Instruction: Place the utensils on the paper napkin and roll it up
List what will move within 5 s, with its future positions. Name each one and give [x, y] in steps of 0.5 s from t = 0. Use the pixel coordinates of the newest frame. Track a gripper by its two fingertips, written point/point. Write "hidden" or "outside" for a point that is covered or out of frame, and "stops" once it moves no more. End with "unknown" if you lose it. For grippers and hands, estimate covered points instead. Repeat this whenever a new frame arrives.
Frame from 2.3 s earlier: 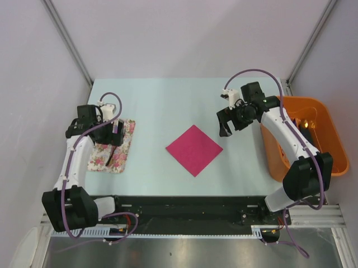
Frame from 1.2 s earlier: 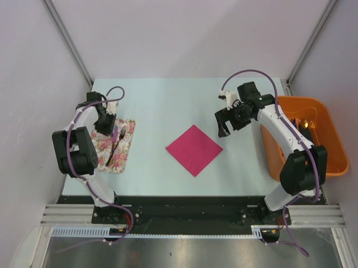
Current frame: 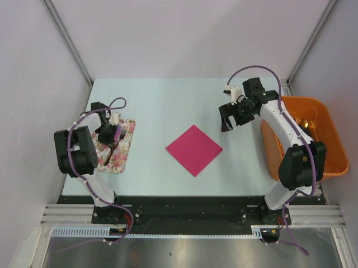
iridescent purple knife: [115, 143] [113, 128] [122, 114] [163, 129] [189, 140] [195, 143] [194, 141] stops
robot's left gripper: [112, 147]/[112, 147] [109, 135]/[109, 135] [120, 118]/[120, 118] [169, 130]/[169, 130] [192, 143]/[192, 143] [197, 143]/[197, 143] [194, 142]/[194, 142] [193, 142]/[193, 142] [192, 144]/[192, 144] [190, 143]/[195, 143] [177, 117]/[193, 116]
robot's right gripper: [222, 131]/[236, 124] [219, 129]/[233, 123] [216, 122]/[229, 118] [227, 124]/[241, 121] [234, 130]/[249, 127] [235, 132]/[250, 129] stops

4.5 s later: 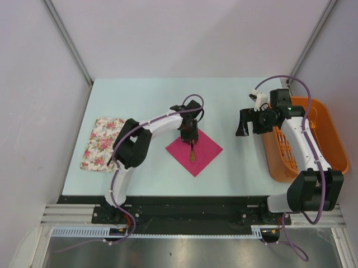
black fork: [117, 146] hidden [117, 146] [117, 146] [117, 146] [122, 137] [135, 123] [182, 125] [193, 135] [197, 141] [197, 142]
robot's left gripper: [190, 143]/[195, 143] [177, 117]/[193, 116] [116, 115]/[131, 114] [109, 136]/[116, 138] [117, 140]/[122, 141] [120, 141]/[120, 142] [134, 116]/[134, 116] [182, 111]/[182, 111] [196, 131]/[196, 131] [197, 135]/[197, 135] [198, 137]/[198, 137]
robot's right gripper: [237, 134]/[252, 132] [235, 134]/[250, 131] [219, 131]/[233, 127] [216, 131]/[229, 127] [218, 133]/[231, 127] [219, 134]/[232, 128] [223, 133]/[237, 128] [232, 136]/[246, 133] [234, 139]/[249, 138] stops

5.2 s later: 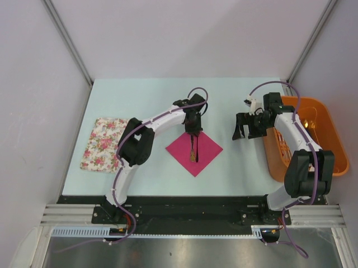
robot's left gripper: [198, 136]/[198, 136] [196, 134]/[198, 134] [174, 112]/[178, 111] [173, 149]/[178, 164] [189, 169]/[188, 178] [197, 172]/[195, 179] [196, 175]/[196, 175] [197, 163]/[197, 163] [197, 153]/[197, 153] stops
robot's right gripper: [233, 139]/[248, 137] [232, 138]/[247, 137] [209, 134]/[221, 132] [206, 141]/[212, 141] [207, 145]/[213, 145] [215, 141]/[221, 142] [215, 141]/[222, 143] [215, 142]/[221, 144] [214, 148]/[218, 149] [208, 156]/[211, 157] [202, 157]/[203, 158]

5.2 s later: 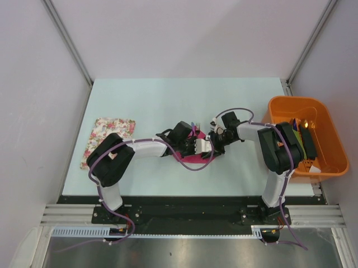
robot's left gripper: [195, 152]/[195, 152] [185, 140]/[187, 144] [188, 158]/[189, 158] [187, 161]/[187, 161] stops

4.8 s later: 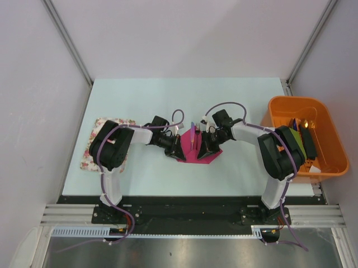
robot's left gripper: [186, 160]/[186, 160] [186, 160]/[186, 160] [186, 160]/[186, 160] [185, 160]/[185, 160] [185, 159]/[185, 159] [185, 159]/[185, 159] [185, 159]/[185, 159] [185, 159]/[185, 159] [184, 158]/[185, 157] [192, 152]/[193, 151] [195, 151]/[196, 151]
robot's right gripper: [198, 158]/[198, 158] [198, 161]/[198, 161] [199, 163]/[199, 163] [199, 163]/[199, 163] [202, 162]/[202, 162] [206, 162]/[206, 162] [213, 152]/[216, 152] [198, 156]/[199, 156] [200, 160]/[200, 160] stops

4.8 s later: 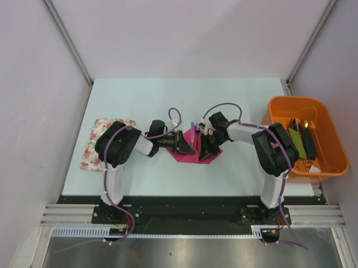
pink paper napkin: [194, 147] [194, 147] [194, 147] [194, 147] [194, 147] [192, 147] [191, 147] [189, 147] stops
robot's left gripper: [195, 152]/[195, 152] [196, 151]/[197, 150] [198, 152]/[198, 152] [198, 152]/[198, 152] [198, 152]/[198, 152] [198, 152]/[198, 152] [197, 152]/[198, 152] [197, 151]/[197, 151] [197, 151]/[197, 150] [189, 149]/[190, 149] [186, 155]/[186, 155]
robot's right gripper: [200, 160]/[200, 160] [200, 160]/[200, 160] [200, 160]/[200, 160] [203, 152]/[209, 153] [214, 147]/[224, 150] [204, 148]/[211, 151] [204, 150]/[208, 151] [201, 149]/[201, 149] [197, 149]/[197, 149] [196, 148]/[196, 148] [194, 148]/[194, 148]

